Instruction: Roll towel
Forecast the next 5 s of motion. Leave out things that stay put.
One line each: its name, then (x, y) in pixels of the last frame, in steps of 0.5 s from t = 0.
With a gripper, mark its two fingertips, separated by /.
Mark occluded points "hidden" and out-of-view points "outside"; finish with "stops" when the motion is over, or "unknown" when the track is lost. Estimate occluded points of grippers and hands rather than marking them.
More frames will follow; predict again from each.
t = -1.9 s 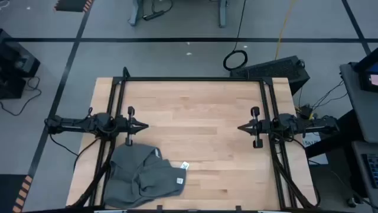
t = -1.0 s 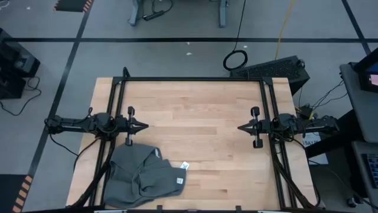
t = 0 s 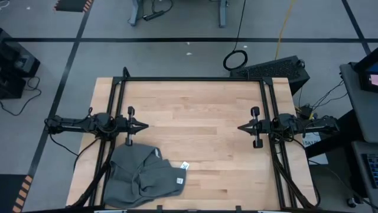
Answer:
robot's left gripper: (149, 126)/(149, 128) (149, 126)/(149, 128) (149, 126)/(149, 128) (149, 126)/(149, 128) (149, 126)/(149, 127) (149, 126)/(149, 127) (149, 125)/(149, 127) (148, 121)/(148, 122) (142, 106)/(142, 107) (148, 107)/(148, 108) (158, 135)/(158, 136)
robot's right gripper: (238, 128)/(238, 128) (238, 128)/(238, 128) (238, 128)/(238, 128) (238, 127)/(238, 127) (240, 125)/(240, 125) (255, 111)/(255, 111) (270, 102)/(270, 102) (257, 110)/(257, 110) (242, 116)/(242, 116) (237, 121)/(237, 121) (232, 124)/(232, 124)

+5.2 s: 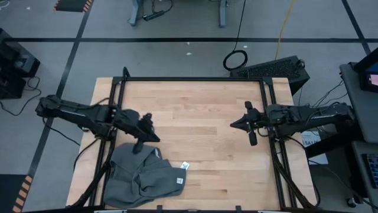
grey towel: (142, 176) (142, 176) (142, 176) (143, 175) (146, 172) (147, 171) (147, 171) (147, 171) (147, 171) (148, 170) (150, 169)
robot's left gripper: (160, 141)/(160, 142) (164, 149)/(165, 155) (160, 150)/(161, 157) (150, 145)/(151, 152) (161, 141)/(161, 141) (173, 134)/(173, 134) (152, 139)/(156, 148) (152, 144)/(152, 145) (157, 145)/(157, 145) (153, 147)/(155, 150) (151, 149)/(151, 150)
robot's right gripper: (230, 125)/(230, 125) (226, 129)/(226, 129) (221, 131)/(221, 131) (216, 131)/(216, 131) (212, 133)/(212, 133) (201, 136)/(201, 136) (200, 139)/(200, 139) (200, 138)/(200, 138) (199, 135)/(199, 135) (182, 138)/(182, 138) (180, 137)/(180, 137)

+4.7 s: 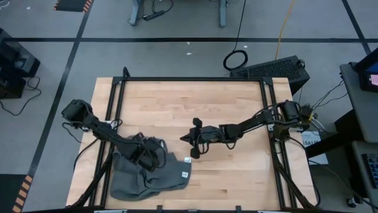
grey towel: (148, 170) (151, 168) (154, 167) (158, 163) (173, 151) (194, 136) (198, 140) (200, 144) (196, 139) stops
robot's left gripper: (151, 145)/(155, 152) (151, 145)/(151, 145) (162, 135)/(162, 135) (170, 130)/(170, 130) (164, 120)/(165, 120) (164, 115)/(164, 115) (175, 117)/(175, 117) (178, 123)/(178, 123) (168, 107)/(168, 107) (178, 93)/(178, 93) (185, 104)/(185, 104)
robot's right gripper: (180, 138)/(180, 138) (180, 137)/(180, 137) (175, 141)/(176, 139) (171, 141)/(173, 132) (180, 128)/(180, 127) (198, 109)/(198, 108) (214, 116)/(215, 112) (225, 130)/(226, 123) (218, 117)/(219, 111) (211, 114)/(214, 109) (205, 121)/(206, 115)

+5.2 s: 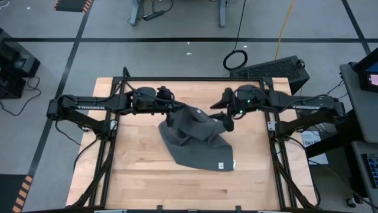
grey towel: (194, 139) (195, 140) (195, 140) (195, 139) (196, 138) (196, 136) (196, 134) (196, 131) stops
robot's left gripper: (186, 106)/(186, 106) (186, 112)/(186, 112) (185, 110)/(185, 110) (173, 114)/(176, 118) (177, 114)/(181, 120) (184, 107)/(188, 113) (198, 106)/(201, 116) (189, 92)/(193, 100) (182, 88)/(182, 89) (187, 101)/(189, 106) (199, 95)/(204, 105)
robot's right gripper: (209, 116)/(210, 108) (200, 120)/(198, 110) (191, 112)/(191, 110) (192, 106)/(192, 106) (191, 98)/(191, 98) (207, 87)/(207, 87) (208, 72)/(208, 72) (208, 74)/(208, 74) (213, 79)/(213, 79) (207, 79)/(207, 79) (203, 75)/(203, 75)

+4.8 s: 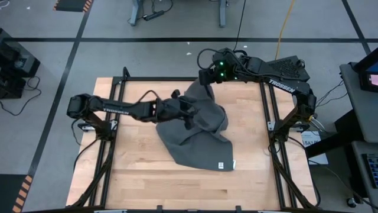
grey towel: (196, 130) (196, 129) (196, 124) (193, 124) (193, 124) (193, 124) (193, 124) (193, 124) stops
robot's left gripper: (196, 100)/(200, 108) (197, 87)/(204, 96) (183, 65)/(191, 73) (183, 85)/(186, 92) (191, 100)/(194, 111) (197, 95)/(199, 105) (194, 89)/(195, 91) (192, 83)/(193, 84) (185, 88)/(189, 95) (192, 99)/(194, 108) (195, 91)/(197, 99)
robot's right gripper: (205, 77)/(205, 77) (202, 76)/(202, 76) (203, 82)/(203, 82) (208, 84)/(208, 84) (207, 82)/(207, 82) (206, 83)/(206, 83) (206, 86)/(206, 86) (206, 86)/(206, 86) (205, 81)/(205, 81) (202, 74)/(202, 74) (202, 75)/(202, 75)

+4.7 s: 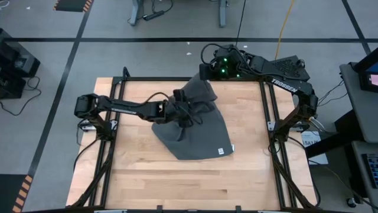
robot's left gripper: (191, 98)/(193, 107) (194, 90)/(197, 98) (191, 86)/(194, 94) (188, 70)/(189, 70) (186, 81)/(186, 81) (192, 85)/(197, 93) (193, 76)/(202, 84) (195, 71)/(197, 74) (190, 77)/(190, 77) (180, 80)/(180, 80) (176, 76)/(177, 76)
robot's right gripper: (202, 74)/(202, 74) (203, 74)/(203, 74) (203, 74)/(203, 74) (205, 78)/(205, 78) (207, 82)/(207, 82) (204, 73)/(204, 73) (201, 74)/(201, 74) (200, 78)/(200, 78) (204, 85)/(204, 84) (205, 110)/(207, 104) (208, 130)/(210, 121)

